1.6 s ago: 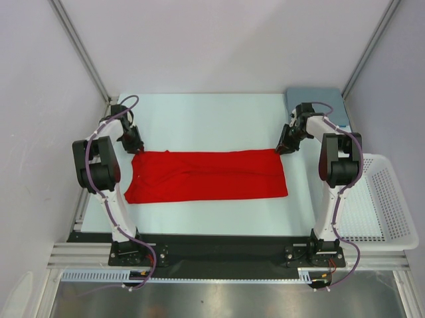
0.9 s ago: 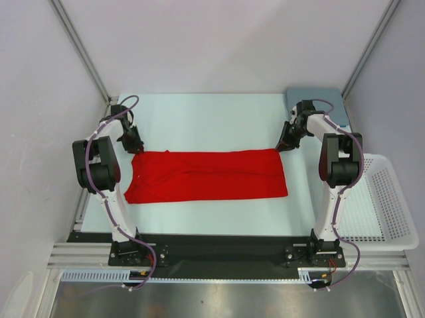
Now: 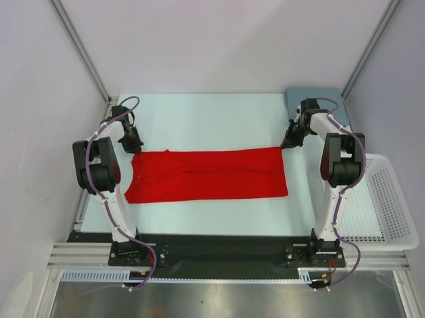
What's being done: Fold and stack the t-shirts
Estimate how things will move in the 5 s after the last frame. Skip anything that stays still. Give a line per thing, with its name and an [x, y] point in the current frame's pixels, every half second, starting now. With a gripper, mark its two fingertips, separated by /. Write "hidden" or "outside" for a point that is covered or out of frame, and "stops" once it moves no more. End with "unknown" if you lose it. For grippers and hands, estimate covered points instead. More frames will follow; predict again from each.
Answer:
robot's left gripper: [140, 153]/[140, 153] [139, 152]/[139, 152] [133, 150]/[143, 146] [167, 165]/[171, 164] [168, 170]/[172, 169] [166, 169]/[171, 167] [166, 165]/[171, 164] [169, 164]/[174, 163] [170, 169]/[176, 167] stops
robot's right gripper: [281, 148]/[281, 148] [281, 150]/[281, 150] [277, 148]/[283, 150] [220, 159]/[220, 159] [202, 158]/[202, 158] [191, 163]/[191, 163] [191, 170]/[191, 170] [191, 174]/[191, 174] [198, 171]/[198, 171] [214, 179]/[214, 179] [237, 172]/[237, 172]

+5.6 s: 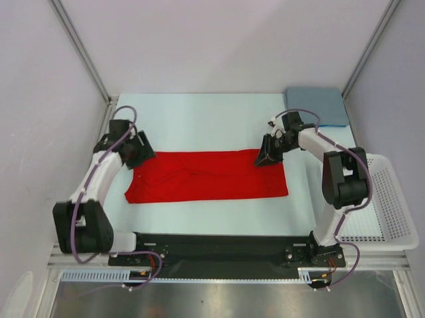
red t-shirt: [207, 176] [207, 176] [207, 176] [202, 170] [196, 162] [190, 156] stops
robot's left gripper: [142, 164]/[155, 156] [138, 207]/[143, 192] [134, 201]/[136, 193] [127, 162]/[127, 162] [129, 116]/[135, 110] [127, 133]/[141, 122] [181, 185]/[193, 178] [191, 215]/[203, 206] [196, 220]/[206, 210] [202, 218]/[207, 210] [202, 216]/[202, 216]
robot's right gripper: [254, 165]/[257, 166] [239, 175]/[245, 175] [240, 172]/[246, 173] [247, 149]/[250, 150] [240, 138]/[247, 140] [244, 165]/[251, 167] [243, 176]/[249, 178] [245, 186]/[247, 187] [247, 189]/[250, 189] [248, 184]/[253, 185] [245, 184]/[252, 185]

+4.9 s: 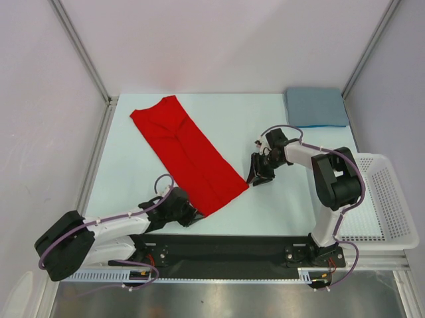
red t-shirt: [190, 156] [188, 157] [190, 162] [193, 168] [189, 158] [186, 150] stops
robot's left gripper: [203, 215]/[203, 215] [197, 217]/[197, 217] [192, 221]/[192, 221] [185, 231]/[185, 231] [176, 202]/[176, 202] [164, 173]/[164, 173] [161, 164]/[161, 164] [163, 160]/[163, 160] [161, 156]/[161, 156] [154, 149]/[162, 143] [168, 152]/[175, 147]
robot's right gripper: [247, 183]/[253, 185] [240, 187]/[246, 188] [240, 199]/[240, 199] [239, 219]/[239, 219] [226, 189]/[226, 189] [216, 148]/[216, 148] [210, 147]/[210, 147] [208, 146]/[208, 146] [206, 142]/[206, 142] [208, 132]/[213, 135] [195, 135]/[198, 136]

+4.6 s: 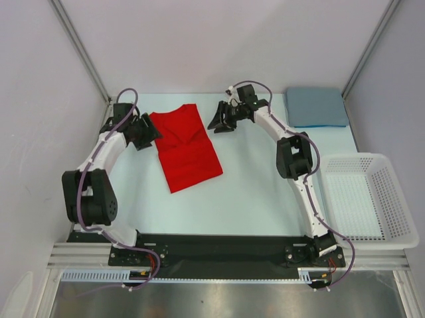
robot's left gripper: [152, 144]/[162, 137] [170, 156]/[177, 152] [160, 159]/[170, 154] [160, 162]/[168, 157] [160, 157]/[166, 153] [160, 135]/[165, 133] [211, 156]/[211, 156] [208, 154]/[208, 154] [209, 153]/[209, 153] [209, 152]/[209, 152] [204, 146]/[207, 143]
robot's right gripper: [208, 129]/[213, 133] [193, 138]/[197, 140] [208, 141]/[214, 142] [208, 140]/[212, 140] [206, 139]/[209, 140] [219, 137]/[221, 138] [212, 163]/[212, 163] [218, 177]/[218, 177] [216, 171]/[216, 171] [212, 174]/[212, 174] [214, 168]/[214, 168]

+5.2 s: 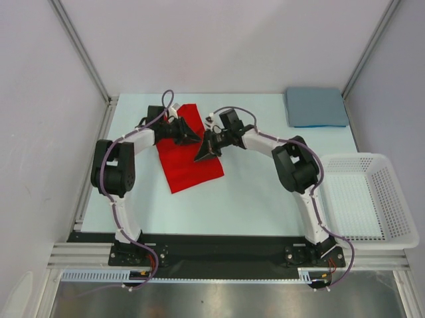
robot's left gripper: [199, 141]/[201, 140] [195, 154]/[196, 153] [189, 150]/[194, 146] [179, 162]/[179, 162] [178, 160]/[178, 160] [170, 157]/[174, 154] [152, 165]/[170, 158] [167, 202]/[174, 196] [169, 199]/[171, 191] [169, 194]/[172, 186] [171, 196]/[174, 189]
robot's right gripper: [195, 161]/[195, 161] [197, 184]/[197, 184] [204, 185]/[204, 185] [173, 180]/[173, 180] [173, 192]/[173, 192] [184, 196]/[188, 196] [225, 162]/[242, 165] [227, 169]/[234, 172] stops

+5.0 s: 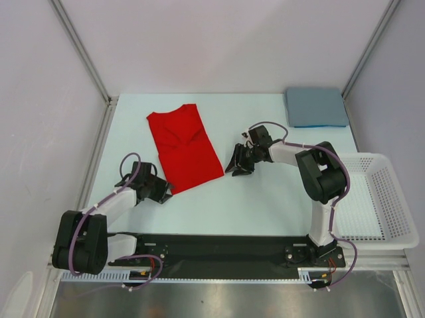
red t-shirt: [185, 148] [185, 148] [185, 148] [185, 148] [185, 149] [193, 158] [199, 169] [200, 170] [199, 163] [198, 155] [197, 150]
robot's left gripper: [171, 196]/[174, 189] [172, 194]/[172, 194] [172, 193]/[172, 193] [172, 193]/[172, 193] [171, 193]/[171, 193] [174, 202]/[174, 202] [179, 226]/[179, 226] [173, 197]/[173, 197] [167, 157]/[167, 157] [168, 134]/[168, 134] [165, 130]/[165, 130]
robot's right gripper: [226, 171]/[232, 174] [223, 169]/[232, 174] [220, 172]/[226, 177] [220, 171]/[225, 175] [221, 174]/[221, 174] [229, 188]/[229, 188] [238, 211]/[238, 211] [231, 187]/[231, 187] [221, 147]/[221, 147] [220, 130]/[220, 130] [215, 124]/[215, 124]

